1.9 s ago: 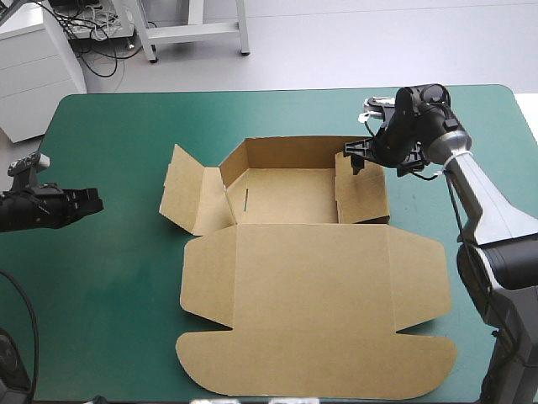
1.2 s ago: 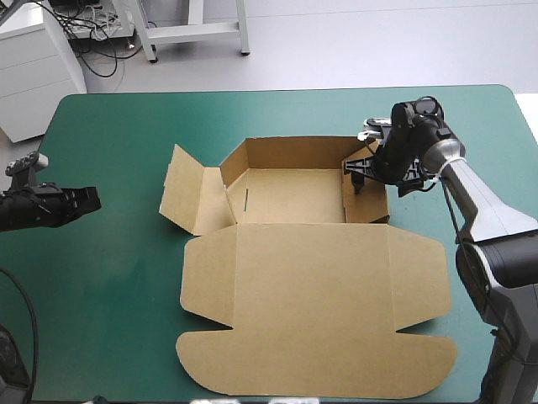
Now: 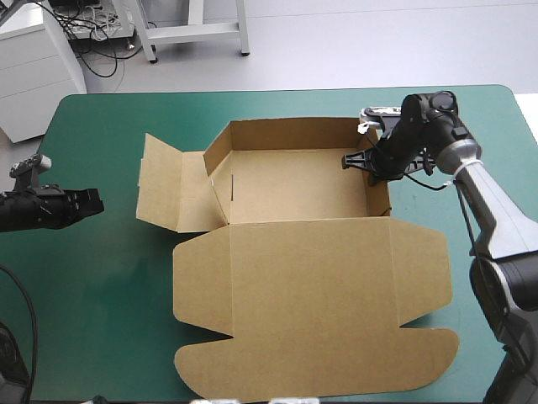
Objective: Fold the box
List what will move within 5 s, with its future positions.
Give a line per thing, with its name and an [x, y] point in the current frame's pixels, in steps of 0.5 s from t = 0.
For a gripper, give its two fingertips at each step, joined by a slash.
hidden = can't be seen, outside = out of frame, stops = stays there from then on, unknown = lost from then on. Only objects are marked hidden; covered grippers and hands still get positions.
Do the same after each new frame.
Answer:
brown cardboard box: [300, 260] [279, 236] [277, 233] [273, 231] [279, 225] [304, 234] [318, 240] [317, 240] [312, 238] [304, 235] [297, 232]
left gripper: [103, 207]/[98, 198] [106, 208]/[102, 199] [143, 201]/[140, 194] [173, 192]/[172, 187] [173, 175]/[171, 170] [198, 171]/[197, 166] [217, 167]/[216, 160] [221, 167]/[221, 159] [218, 171]/[222, 163] [210, 170]/[223, 166] [202, 170]/[223, 168]
right gripper: [371, 184]/[379, 183] [368, 159]/[377, 158] [370, 154]/[378, 152] [368, 152]/[376, 150] [367, 145]/[375, 143] [371, 147]/[380, 146] [374, 149]/[383, 148] [375, 149]/[383, 148] [370, 149]/[378, 148] [360, 148]/[368, 147] [350, 147]/[359, 146]

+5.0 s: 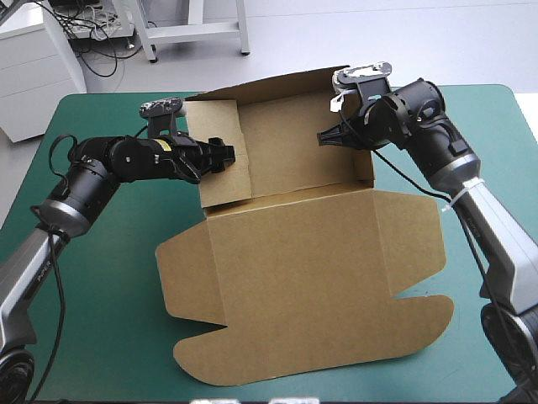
brown cardboard box: [297, 232] [298, 230] [294, 235] [296, 247] [295, 253] [293, 259] stops
left gripper: [202, 170]/[224, 167] [201, 166]/[210, 166] [208, 162]/[216, 162] [221, 159]/[232, 159] [218, 146]/[239, 147] [216, 134]/[246, 135] [206, 123]/[241, 121] [178, 145]/[211, 154] [148, 211]/[174, 240] [132, 271]/[149, 307] [124, 294]/[140, 334]
right gripper: [350, 147]/[358, 146] [353, 148]/[361, 147] [354, 155]/[363, 155] [358, 162]/[371, 162] [354, 154]/[379, 156] [350, 146]/[387, 149] [351, 150]/[396, 153] [353, 167]/[398, 170] [346, 180]/[389, 183] [346, 192]/[379, 195] [356, 194]/[372, 195]

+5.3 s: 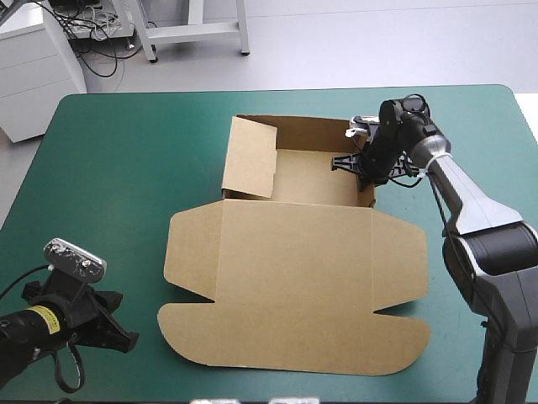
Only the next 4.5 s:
brown cardboard box: [296, 255] [373, 189] [416, 198] [454, 220] [463, 227] stops
left gripper: [122, 295]/[137, 337] [122, 295]/[137, 337] [122, 295]/[137, 337] [122, 295]/[137, 337] [123, 294]/[138, 336] [127, 280]/[143, 323] [128, 287]/[144, 337] [117, 312]/[132, 375] [115, 314]/[129, 380] [113, 316]/[128, 383]
right gripper: [361, 190]/[369, 190] [451, 140]/[460, 142] [497, 150]/[502, 152] [534, 172]/[534, 174] outside [507, 181]/[524, 187] [422, 259]/[440, 227] [424, 332]/[446, 275] [432, 348]/[463, 292] [440, 360]/[477, 305]

